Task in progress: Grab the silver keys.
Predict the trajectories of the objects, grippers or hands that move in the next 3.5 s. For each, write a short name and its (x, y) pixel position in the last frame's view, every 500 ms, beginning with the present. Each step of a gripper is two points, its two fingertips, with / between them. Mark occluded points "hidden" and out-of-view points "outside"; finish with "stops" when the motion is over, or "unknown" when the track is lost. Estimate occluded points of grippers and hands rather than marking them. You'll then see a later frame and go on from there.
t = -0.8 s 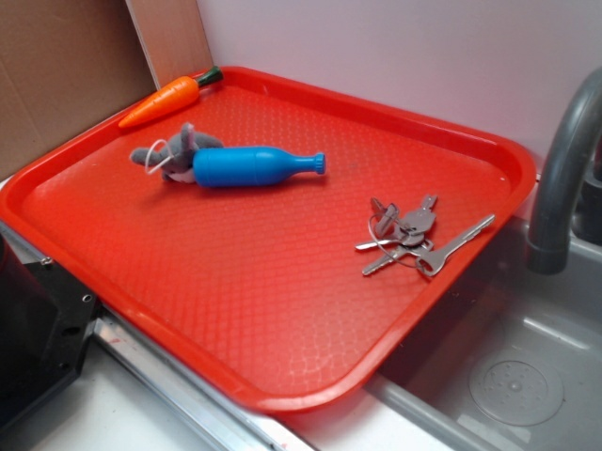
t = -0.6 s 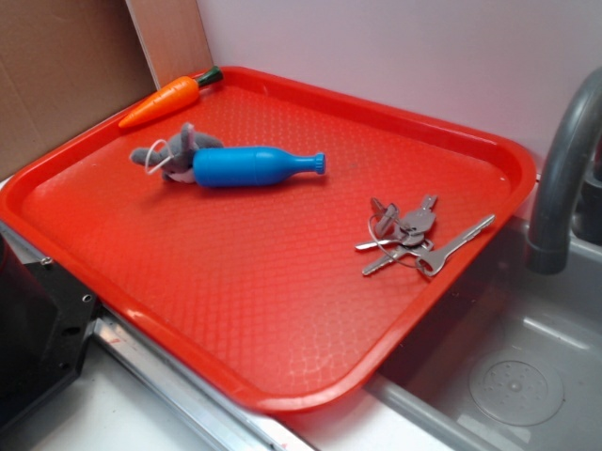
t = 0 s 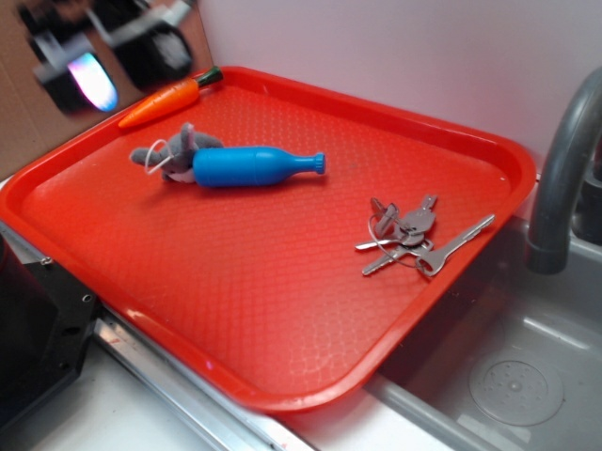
silver keys on a ring: (417, 237) (417, 237) (417, 237) (417, 237) (417, 237) (418, 237) (386, 228) (283, 132)
robot's right gripper: (101, 100)/(162, 78) (248, 220)/(324, 193) (267, 212)/(344, 194) (323, 233)/(401, 223) (347, 248)/(428, 241) (368, 243)/(432, 245) (369, 219)/(393, 224) (264, 70)/(277, 83)

